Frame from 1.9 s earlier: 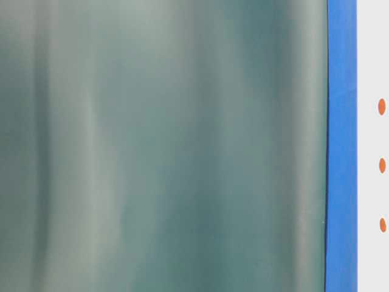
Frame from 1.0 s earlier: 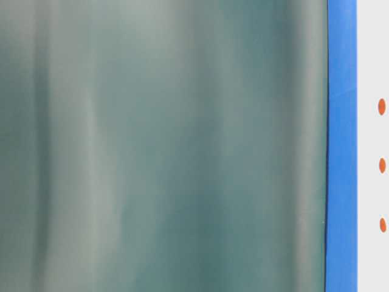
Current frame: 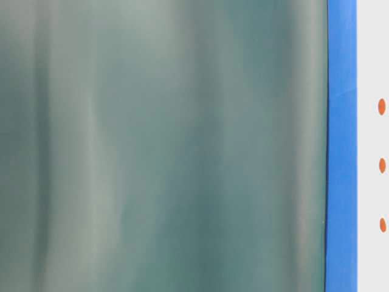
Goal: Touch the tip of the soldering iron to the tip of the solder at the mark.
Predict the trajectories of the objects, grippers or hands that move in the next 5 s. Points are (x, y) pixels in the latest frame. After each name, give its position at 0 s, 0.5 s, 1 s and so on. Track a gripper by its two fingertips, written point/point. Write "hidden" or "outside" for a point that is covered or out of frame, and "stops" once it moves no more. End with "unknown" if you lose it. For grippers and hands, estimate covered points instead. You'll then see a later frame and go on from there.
red-handled soldering iron: hidden hidden hidden hidden hidden hidden (336, 66) (326, 67) (325, 67) (321, 69) (326, 80)
yellow solder wire: hidden hidden hidden hidden hidden hidden (330, 247) (320, 242) (354, 288) (377, 271) (387, 262)
left gripper: outside outside outside outside outside outside (321, 282)/(318, 278) (314, 271)/(310, 265) outside outside outside
right gripper: outside outside outside outside outside outside (344, 23)/(340, 19) (335, 28)/(331, 24) (334, 29)/(330, 25) (331, 34)/(327, 30) (335, 51)/(331, 47)

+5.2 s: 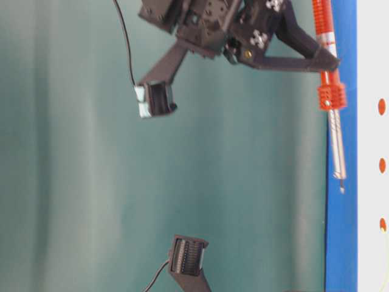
red-handled soldering iron: (331, 88) (351, 112) (361, 120) (363, 119) (362, 119) (362, 119) (362, 119) (362, 119) (362, 119) (363, 116) (355, 108)
yellow solder wire: (387, 262) (387, 262) (387, 262) (388, 262) (388, 262) (388, 262) (388, 262) (388, 262) (378, 264) (333, 273) (328, 273)
right gripper: (340, 63)/(336, 59) (360, 91)/(355, 87) (370, 98)/(365, 95) (372, 97)/(367, 94) (371, 98)/(366, 95) (371, 98)/(366, 95) (371, 98)/(366, 95) (371, 98)/(366, 95) (371, 97)/(366, 94) (372, 94)/(367, 91) (364, 84)/(359, 81)

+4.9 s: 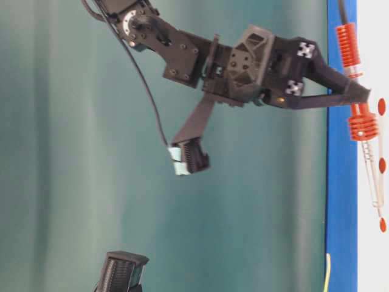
red-handled soldering iron: (360, 116) (327, 73) (327, 66) (327, 66) (333, 63) (336, 63) (353, 65) (364, 68) stops
yellow solder wire: (328, 273) (329, 274) (326, 263) (346, 241) (357, 230) (366, 229) (367, 230) (368, 231) stops
left gripper: outside outside outside (350, 246)/(347, 238) (363, 232)/(360, 225) (373, 231)/(371, 223) (374, 232)/(372, 224) (375, 233)/(372, 226) (375, 234)/(373, 227) stops
right gripper: (370, 94)/(365, 91) (333, 38)/(329, 35) (334, 25)/(329, 22) (334, 25)/(329, 22) (338, 21)/(334, 18) (342, 21)/(338, 18) (359, 25)/(355, 22) (370, 30)/(365, 27) stops

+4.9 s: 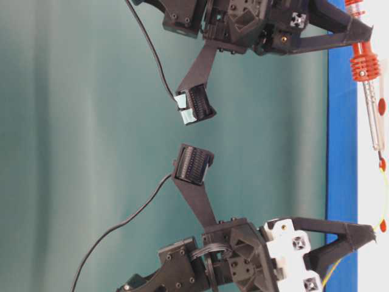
red-handled soldering iron: (366, 69) (366, 69) (366, 69) (366, 69) (365, 69) (326, 62) (329, 41) (327, 41) (326, 42) (330, 42) (347, 41)
yellow solder wire: (369, 232) (369, 233) (369, 234) (366, 232) (331, 250) (329, 247) (321, 244) (308, 211) (322, 196) (335, 190) (337, 190)
left gripper: (376, 236)/(373, 229) (376, 237)/(373, 229) (375, 237)/(373, 230) (371, 236)/(369, 229) (325, 268)/(322, 262) (323, 263)/(320, 257) (320, 257)/(317, 250) (330, 198)/(327, 191) (351, 176)/(348, 170) (367, 168)/(364, 161) (368, 168)/(366, 161)
right gripper: (372, 32)/(367, 29) (372, 32)/(367, 29) (372, 32)/(367, 29) (372, 32)/(367, 29) (371, 32)/(366, 29) (334, 22)/(329, 19) outside outside outside outside outside

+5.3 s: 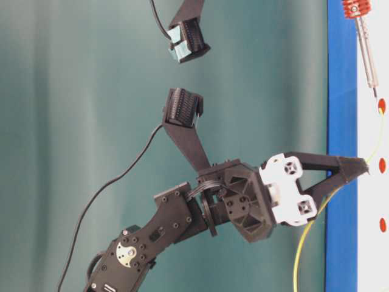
red-handled soldering iron: (364, 41) (368, 42) (369, 43) (369, 44) (369, 44) (369, 44) (369, 44) (369, 44) (368, 45) (365, 46) (337, 47)
yellow solder wire: (337, 190) (338, 191) (338, 191) (338, 191) (338, 191) (338, 191) (339, 191) (338, 195) (336, 215) (331, 248) (325, 263)
left gripper: (368, 169)/(366, 162) (369, 169)/(366, 163) (369, 170)/(367, 163) (369, 170)/(367, 163) (369, 170)/(367, 163) (369, 170)/(367, 163) (370, 170)/(367, 163) (370, 173)/(367, 167) (353, 211)/(350, 205) (326, 266)/(323, 259) outside

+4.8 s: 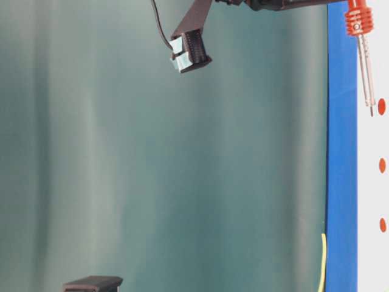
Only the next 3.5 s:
red-handled soldering iron: (363, 47) (295, 47) (278, 53) (339, 46) hidden hidden hidden hidden
yellow solder wire: (324, 263) (326, 263) (341, 263) hidden hidden hidden hidden hidden

